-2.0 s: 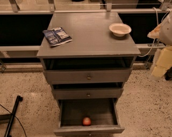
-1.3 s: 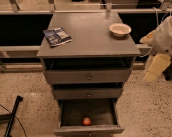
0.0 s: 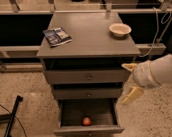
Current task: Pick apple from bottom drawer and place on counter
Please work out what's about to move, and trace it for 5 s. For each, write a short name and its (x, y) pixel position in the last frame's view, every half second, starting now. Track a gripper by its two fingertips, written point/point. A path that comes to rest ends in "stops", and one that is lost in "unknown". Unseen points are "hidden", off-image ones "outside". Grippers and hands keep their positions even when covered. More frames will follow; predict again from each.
robot gripper: (121, 65)/(123, 104) (118, 67)/(115, 104) (113, 73)/(110, 108) (108, 82)/(106, 114) (103, 90)/(103, 120) (101, 94)/(101, 122) (99, 98)/(100, 125) (94, 99)/(96, 123) (93, 103)/(94, 124) (91, 108)/(91, 125) (88, 110)/(89, 126)

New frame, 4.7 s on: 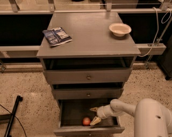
red apple: (87, 121) (87, 121) (87, 121) (87, 121) (87, 121) (86, 121) (86, 121) (86, 120) (87, 115) (89, 110) (88, 104)
robot gripper: (90, 109)/(91, 125) (87, 111)/(88, 126) (86, 112)/(86, 125) (85, 113)/(86, 124) (85, 114)/(86, 125) (85, 115)/(85, 125) (85, 115)/(85, 126) (85, 114)/(85, 125) (86, 110)/(87, 121) (87, 104)/(89, 116) (85, 97)/(89, 111)

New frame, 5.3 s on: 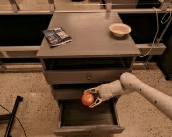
red apple: (88, 99) (92, 85) (96, 72) (92, 67) (81, 56) (80, 47) (83, 38) (85, 37) (88, 39) (89, 40) (89, 41)
robot gripper: (84, 93)/(89, 107) (87, 78)/(93, 93) (92, 64)/(98, 81) (87, 59)/(94, 76) (76, 48)/(83, 66) (76, 38)/(80, 56) (81, 29)/(82, 47) (84, 30)/(82, 45) (88, 32)/(84, 46) (89, 33)/(85, 47) (90, 35)/(86, 48)

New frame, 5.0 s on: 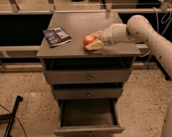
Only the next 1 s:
robot gripper: (90, 35)/(86, 48) (92, 33)/(86, 49) (95, 30)/(87, 54)

